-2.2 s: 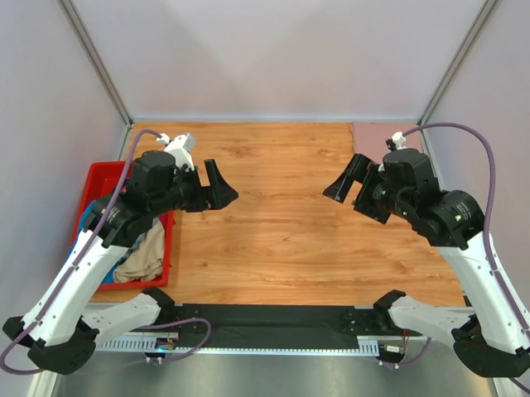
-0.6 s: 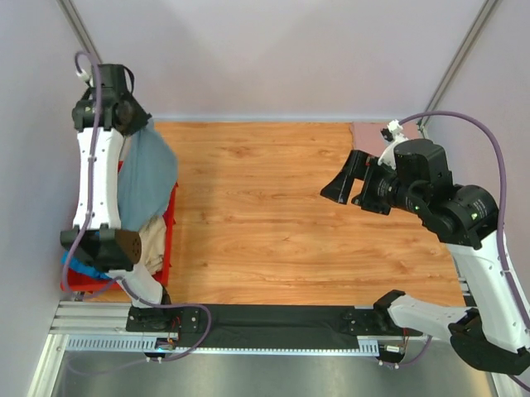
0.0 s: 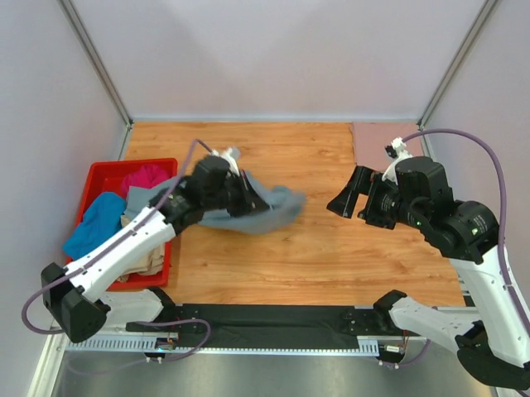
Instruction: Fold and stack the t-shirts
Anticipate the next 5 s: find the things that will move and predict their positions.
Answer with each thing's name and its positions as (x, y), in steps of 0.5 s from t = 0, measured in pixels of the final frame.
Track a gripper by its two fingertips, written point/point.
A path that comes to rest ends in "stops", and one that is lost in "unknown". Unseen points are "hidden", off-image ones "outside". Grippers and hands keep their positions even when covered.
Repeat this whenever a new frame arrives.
grey-blue t-shirt: (225, 206) (290, 198) (308, 205) (294, 227) (294, 226) (293, 224) (304, 178) (298, 183) (282, 213) (293, 213) (294, 213)
robot's left gripper: (269, 206)/(269, 206) (303, 108)/(303, 108) (253, 225)/(261, 224) (243, 219)/(265, 219) (269, 221)/(288, 227) (275, 221)/(275, 221) (240, 116)/(240, 116) (226, 164)/(226, 164) (206, 171)/(214, 167) (246, 222)/(261, 222) (273, 253)/(291, 253)
robot's right gripper: (329, 205)/(358, 213) (344, 205)/(371, 214) (353, 218)/(382, 229) (332, 225)/(355, 233) (330, 234)/(350, 243) (343, 243)/(343, 243) (386, 134)/(386, 134) (346, 196)/(346, 196) (296, 231)/(308, 233) (359, 211)/(368, 219) (364, 208)/(371, 219)

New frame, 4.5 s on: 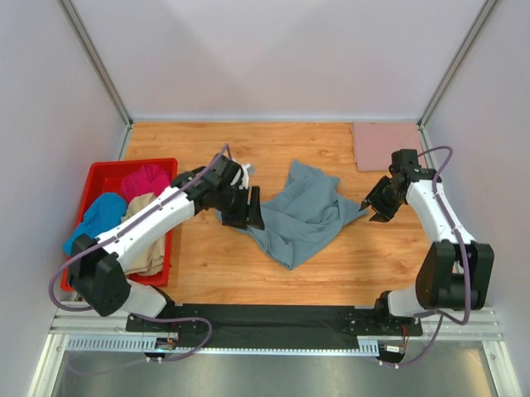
grey-blue t-shirt: (294, 213) (294, 213) (296, 210) (302, 212) (306, 221) stops
robot's left gripper: (248, 228)/(264, 227) (274, 253)/(291, 254) (277, 246)/(277, 246) (230, 196)/(230, 196) (210, 237)/(211, 237) (203, 228)/(217, 228) (210, 235)/(224, 234) (211, 231)/(225, 230) (214, 227)/(228, 226) stops
robot's right gripper: (361, 211)/(370, 219) (363, 208)/(370, 219) (365, 207)/(365, 207) (385, 206)/(385, 206) (362, 249)/(375, 260) (387, 263)/(393, 273) (395, 248)/(401, 258) (396, 250)/(402, 259) (394, 259)/(400, 267) (397, 258)/(403, 267) (391, 258)/(397, 267)

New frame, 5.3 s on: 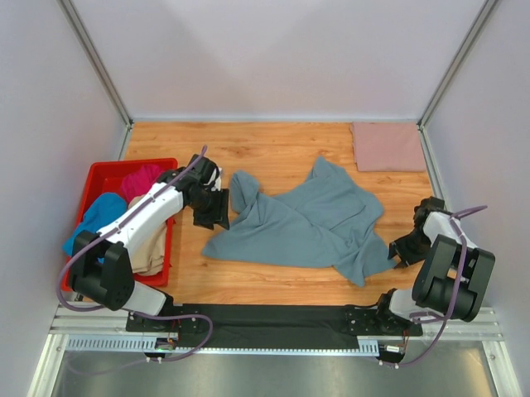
grey-blue t-shirt: (306, 222) (306, 222) (306, 222) (306, 222) (307, 212) (303, 192) (273, 220) (289, 244) (294, 165) (296, 172) (313, 245)
robot's left gripper: (214, 228)/(228, 228) (207, 241)/(224, 233) (200, 253)/(211, 245) (205, 252)/(210, 247) (205, 240)/(205, 240) (192, 166)/(192, 166) (137, 184)/(137, 184) (163, 156)/(163, 156) (164, 111)/(164, 111) (128, 138)/(128, 138) (123, 154)/(123, 154)
robot's right gripper: (391, 260)/(396, 268) (393, 257)/(393, 257) (378, 252)/(378, 252) (374, 252)/(374, 252) (384, 239)/(384, 239) (440, 149)/(440, 149) (444, 185)/(444, 185) (426, 148)/(426, 148) (442, 75)/(442, 75) (467, 103)/(467, 103) outside

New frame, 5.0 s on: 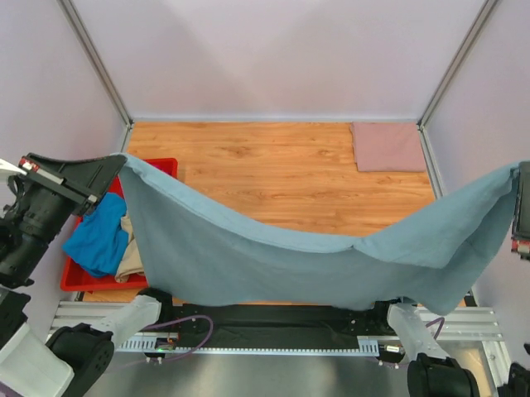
grey-blue t-shirt: (315, 252) (297, 212) (276, 195) (279, 169) (298, 164) (305, 219) (302, 239) (297, 216) (314, 202) (278, 207) (275, 192)
robot's left gripper: (124, 150)/(124, 150) (176, 119)/(176, 119) (181, 123)/(181, 123) (183, 107)/(183, 107) (131, 102)/(131, 102) (101, 148)/(101, 148) (95, 126)/(95, 126) (74, 132)/(74, 132) (134, 110)/(134, 110) (181, 124)/(181, 124) (185, 112)/(185, 112)
robot's right gripper: outside (405, 63)/(405, 63) (345, 88)/(345, 88) (356, 67)/(356, 67) (468, 76)/(468, 76) outside outside outside (448, 1)/(448, 1) (337, 73)/(337, 73) (347, 76)/(347, 76)

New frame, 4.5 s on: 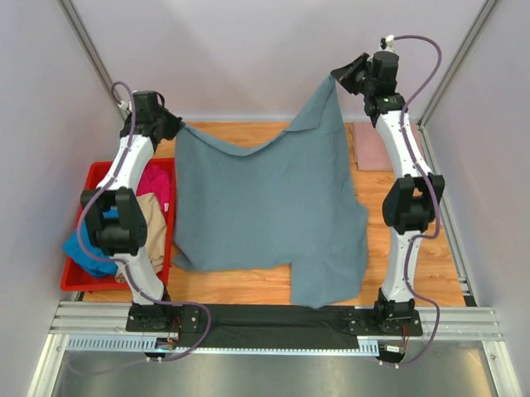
grey-blue t-shirt: (275, 208) (275, 191) (275, 179) (275, 181) (275, 183) (275, 183) (275, 183) (275, 183) (275, 183) (273, 186) (272, 193)
robot's left gripper: (182, 123)/(182, 123) (185, 112)/(185, 112) (182, 126)/(182, 126) (183, 143)/(183, 143) (185, 151)/(185, 151) (178, 158)/(184, 154) (203, 171)/(211, 168) (209, 210)/(218, 206) (208, 216)/(216, 214) (204, 224)/(211, 221) (204, 224)/(211, 221)
robot's right gripper: (336, 72)/(336, 72) (348, 78)/(348, 78) (357, 104)/(357, 104) (357, 120)/(357, 120) (355, 155)/(355, 155) (355, 158)/(356, 160) (361, 184)/(372, 195) (353, 218)/(364, 228) (359, 235)/(359, 235) (368, 237)/(368, 237) (342, 223)/(342, 223)

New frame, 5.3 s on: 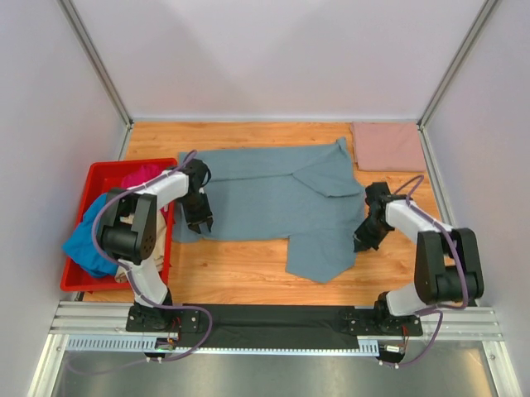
grey-blue t-shirt: (274, 203) (274, 209) (274, 209) (276, 211) (287, 224) (288, 232) stops
robot's left gripper: (201, 234)/(209, 231) (200, 224)/(210, 221) (216, 215)/(225, 211) (215, 221)/(224, 218) (210, 243)/(219, 240) (206, 246)/(216, 243) (227, 177)/(237, 173) (225, 179)/(234, 174) stops
robot's right gripper: (356, 250)/(356, 250) (368, 233)/(371, 236) (357, 209)/(368, 217) (359, 228)/(361, 229) (380, 250)/(380, 250) (384, 261)/(388, 265) (378, 189)/(391, 195) (371, 174)/(385, 175) (369, 174)/(380, 173) (370, 177)/(380, 174) (381, 181)/(381, 181)

